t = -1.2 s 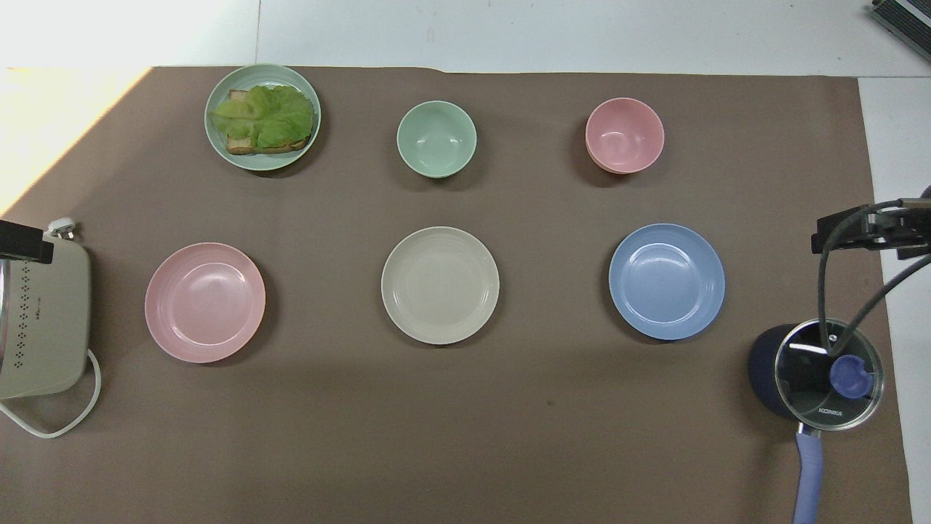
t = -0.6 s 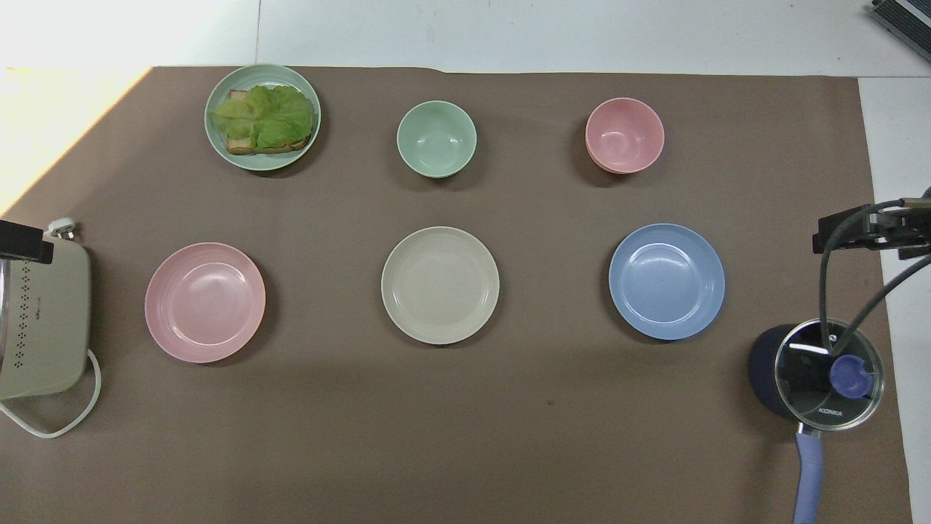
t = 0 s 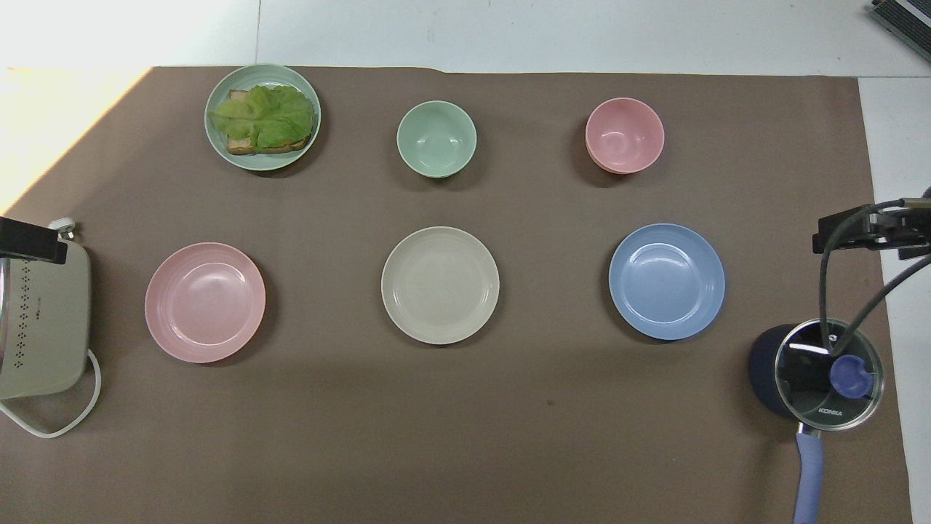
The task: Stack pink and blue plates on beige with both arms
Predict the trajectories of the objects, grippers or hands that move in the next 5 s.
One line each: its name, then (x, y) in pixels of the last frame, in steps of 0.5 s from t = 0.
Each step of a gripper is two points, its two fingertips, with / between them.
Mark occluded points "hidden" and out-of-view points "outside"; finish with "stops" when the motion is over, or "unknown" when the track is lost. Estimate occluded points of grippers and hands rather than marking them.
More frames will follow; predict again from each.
pink plate: (205, 301) (205, 301) (205, 301) (205, 301) (205, 301) (206, 301) (207, 298) (281, 286) (375, 281) (438, 285) (438, 285)
robot's left gripper: (54, 252)/outside (58, 260)/outside (137, 285)/(73, 291) (171, 292)/(114, 297) (167, 311)/(114, 321) (159, 317)/(141, 323) (144, 321)/(141, 321) (197, 301)/(194, 302) (345, 300)/(342, 301) (386, 297)/(373, 303) (281, 248)/(226, 266)
robot's right gripper: (901, 250)/(819, 244) (901, 250)/(819, 244) (901, 250)/(819, 244) (902, 250)/(821, 244) (903, 243)/(822, 237) (902, 238)/(821, 232) (900, 238)/(819, 232) (888, 242)/(812, 240) (856, 251)/(786, 252) (804, 265)/(747, 267) (772, 269)/(724, 270)

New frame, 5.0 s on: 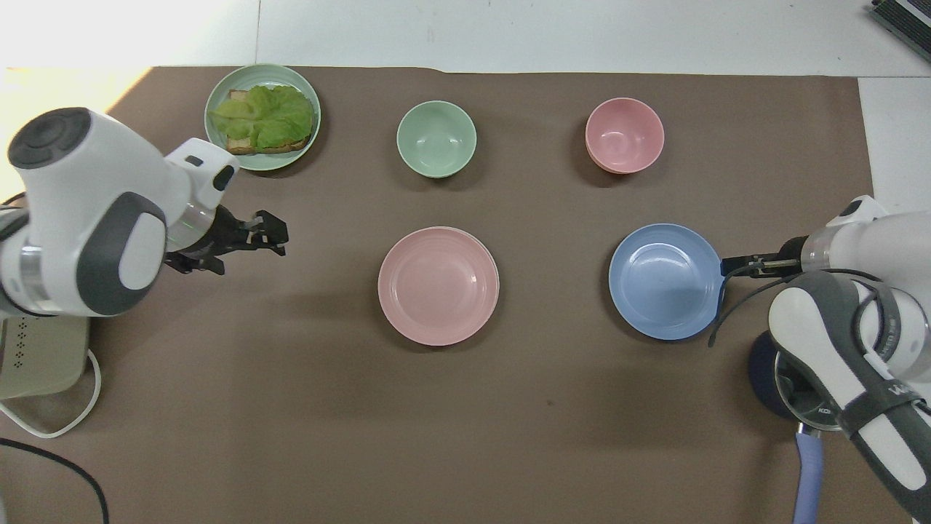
blue plate: (666, 281) (666, 281) (663, 280) (650, 258) (546, 269) (480, 285) (453, 287) (445, 284) stops
robot's left gripper: (284, 249)/(230, 268) (109, 217)/(34, 228) (91, 217)/(12, 229) (91, 217)/(12, 229) (91, 221)/(12, 233) stops
robot's right gripper: (773, 269)/(724, 270) (745, 277)/(710, 277) (716, 276)/(712, 276) (708, 255)/(706, 255) (597, 268)/(594, 268) (536, 282)/(534, 283) (510, 273)/(506, 274) (522, 268)/(476, 273) (544, 261)/(490, 263) (718, 234)/(654, 221) (870, 237)/(792, 221)

